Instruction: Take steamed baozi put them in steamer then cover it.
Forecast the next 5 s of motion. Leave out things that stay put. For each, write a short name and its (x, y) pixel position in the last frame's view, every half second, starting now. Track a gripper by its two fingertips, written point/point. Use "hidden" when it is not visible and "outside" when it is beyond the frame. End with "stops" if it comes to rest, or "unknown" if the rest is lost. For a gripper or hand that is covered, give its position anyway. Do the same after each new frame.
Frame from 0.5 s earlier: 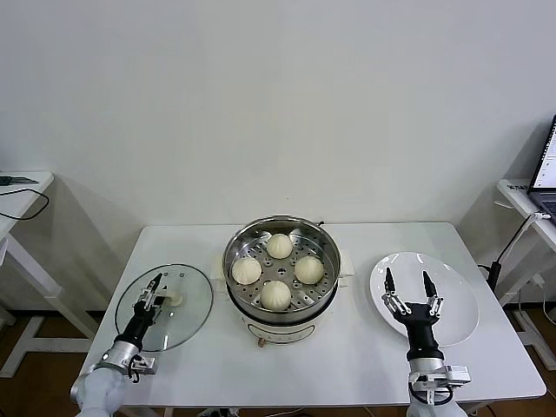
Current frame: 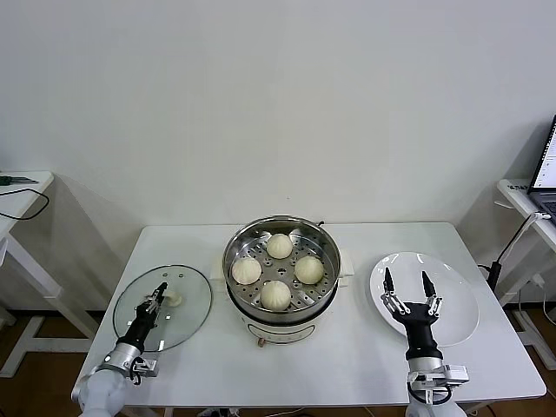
glass lid with white handle: (162, 308) (154, 290) (145, 272) (164, 258) (219, 254) (254, 257) (272, 258) (277, 260) (282, 262) stops
robot's left gripper: (166, 282)/(167, 286) (148, 272)/(149, 274) (116, 242)/(118, 245) (156, 224)/(158, 227) (217, 217)/(218, 221) (254, 220)/(255, 224) (271, 223)/(271, 227) (279, 226)/(280, 230) (284, 227)/(284, 231) stops
robot's right gripper: (428, 274)/(392, 271) (423, 271)/(388, 268) (426, 270)/(390, 267) (437, 269)/(401, 265) (445, 270)/(408, 265) (443, 272)/(406, 266) (440, 274)/(403, 269) (440, 276)/(403, 270) (439, 276)/(402, 271) (436, 277)/(400, 272) (435, 277)/(398, 272)

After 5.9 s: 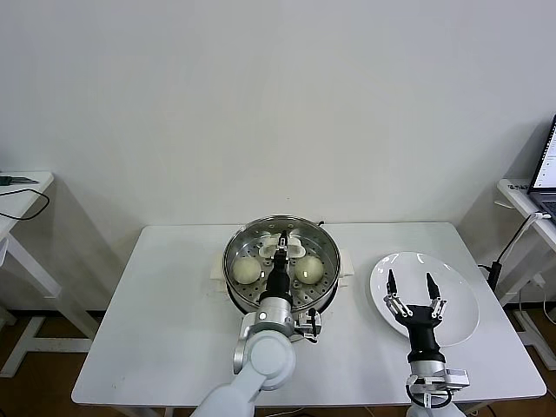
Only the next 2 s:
robot's left gripper: (285, 231)/(285, 235) (281, 230)/(282, 247) (238, 226)/(251, 251) (158, 240)/(200, 257) (133, 264)/(179, 272)
robot's right gripper: (432, 276)/(395, 272) (432, 276)/(396, 273) (435, 275)/(398, 272) (435, 267)/(397, 266) (429, 264)/(391, 264)

